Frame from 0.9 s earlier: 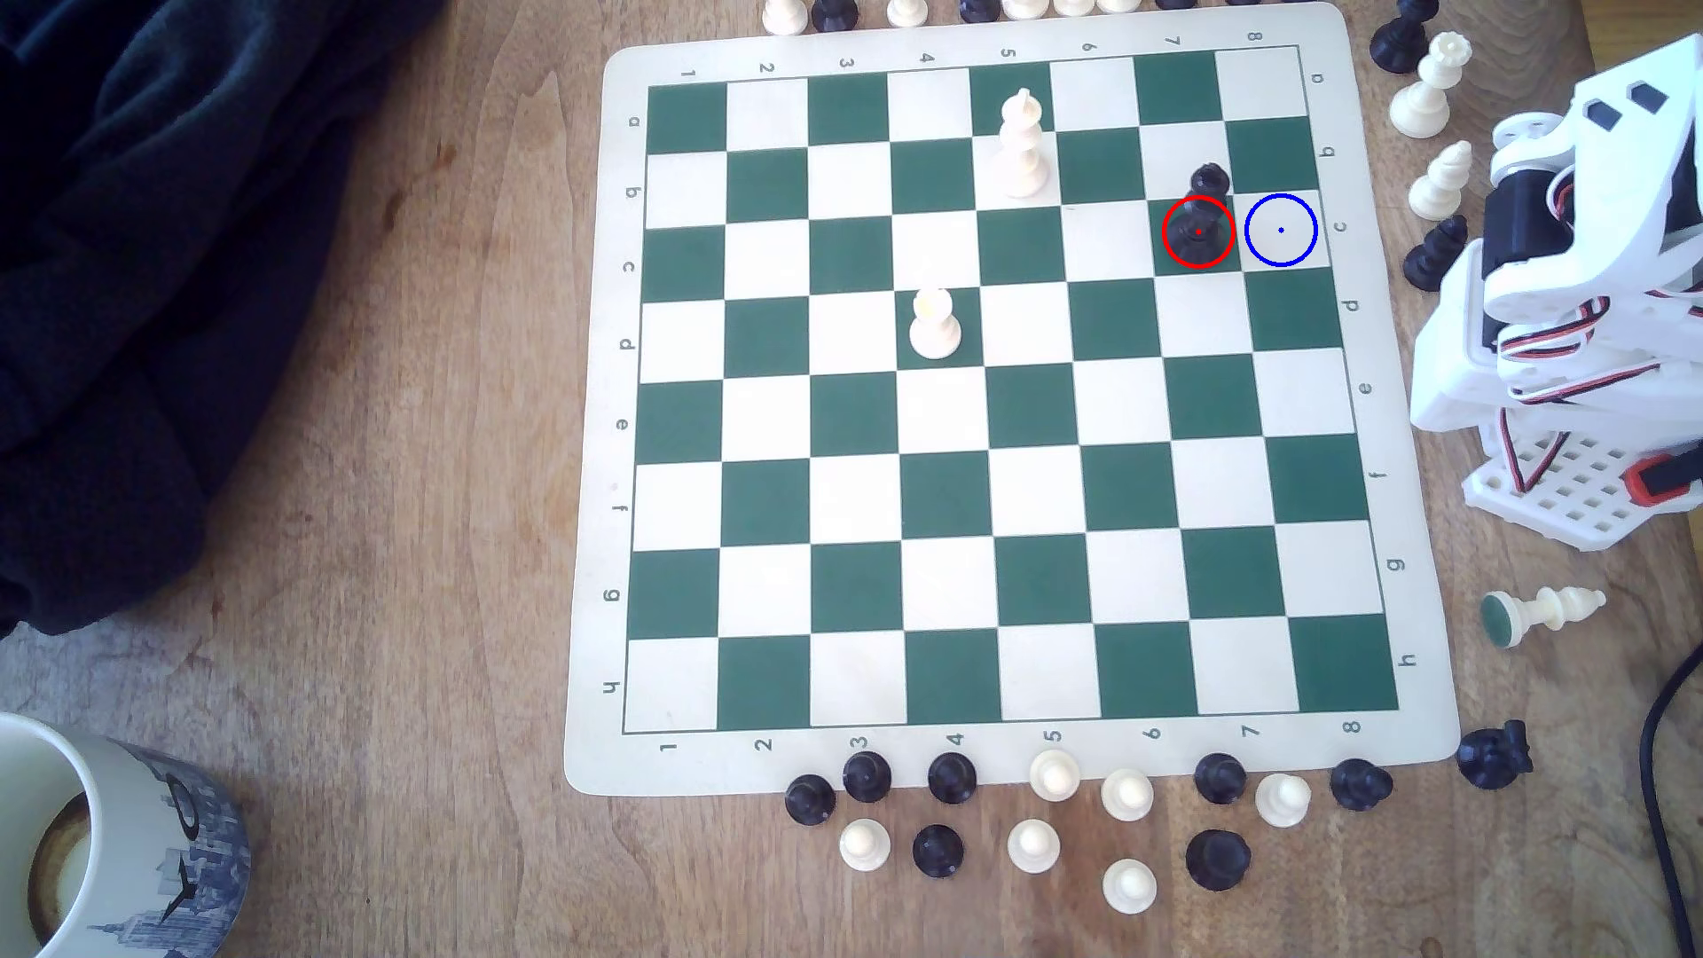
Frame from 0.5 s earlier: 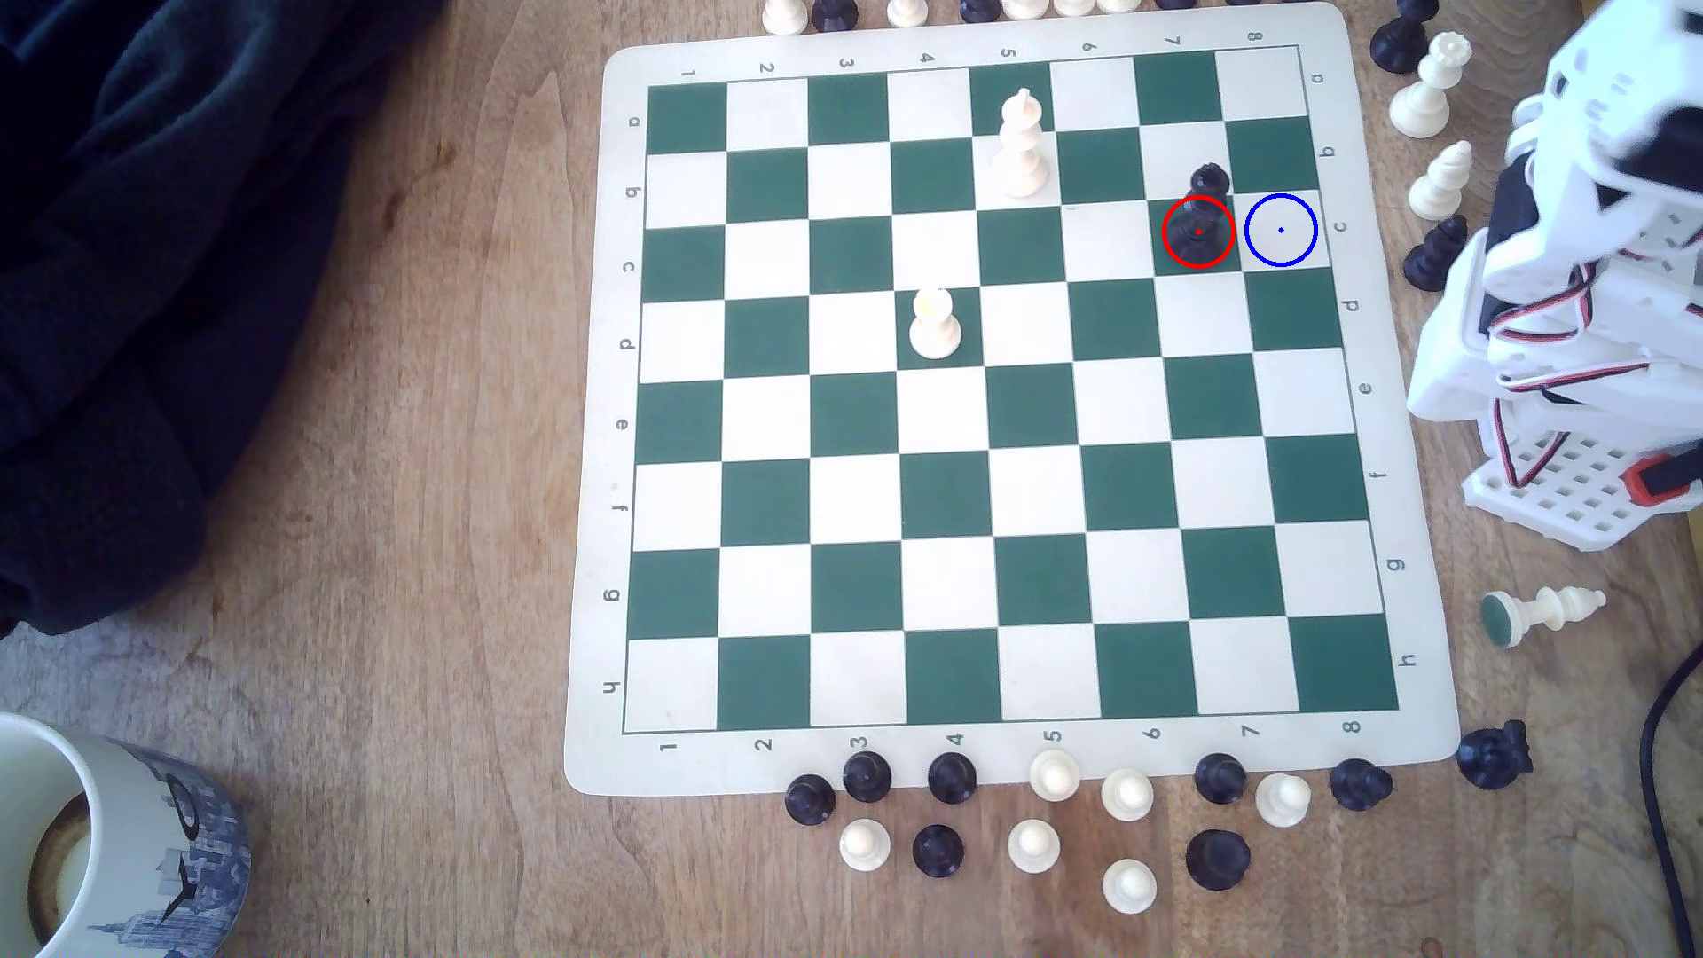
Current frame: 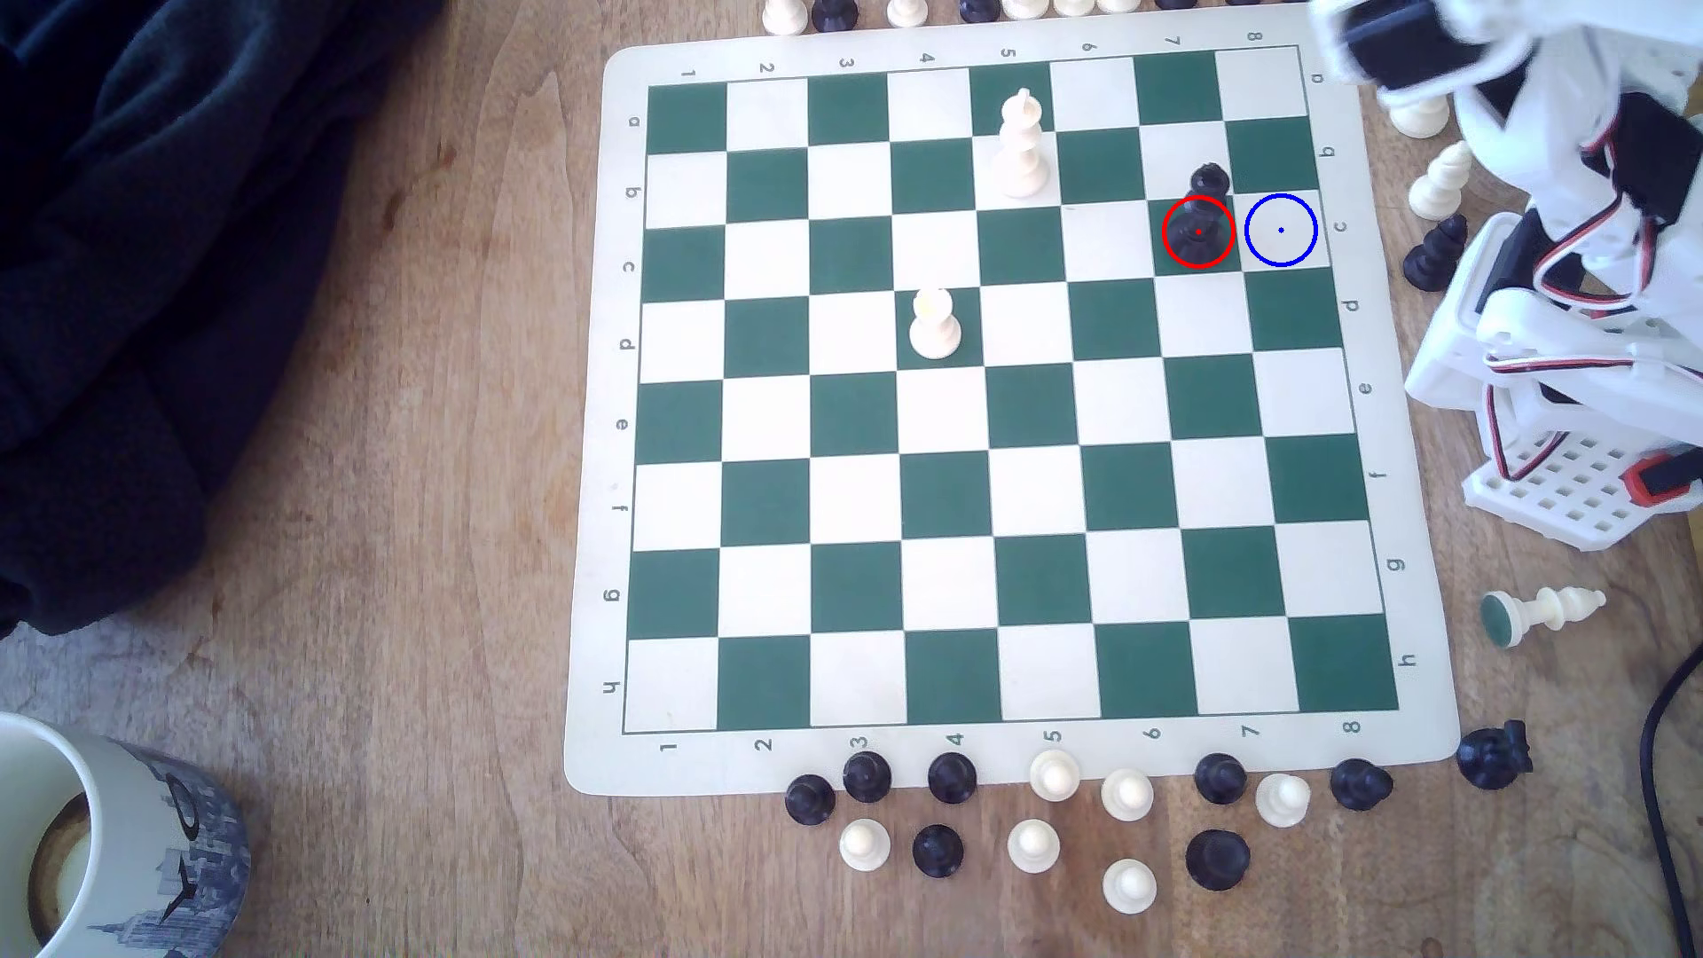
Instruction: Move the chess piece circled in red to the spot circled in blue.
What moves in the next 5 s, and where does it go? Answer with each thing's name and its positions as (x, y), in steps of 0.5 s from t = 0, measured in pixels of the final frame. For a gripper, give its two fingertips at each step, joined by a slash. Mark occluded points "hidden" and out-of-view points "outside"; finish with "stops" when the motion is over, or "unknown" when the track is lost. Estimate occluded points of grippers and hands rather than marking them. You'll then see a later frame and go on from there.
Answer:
black chess king: (1203, 216) (1203, 216) (1203, 216) (1203, 216) (1203, 216) (1203, 216) (1209, 209) (1253, 193) (1283, 204) stops
gripper: outside (1185, 20)/(1186, 19) (1238, 147)/(1263, 118) (1219, 170)/(1247, 140) (1187, 191)/(1213, 162) (1178, 209)/(1197, 188) (1185, 205)/(1198, 190) (1239, 176)/(1255, 162) (1270, 195)/(1285, 182) (1269, 187)/(1285, 174) (1276, 202)/(1314, 167)

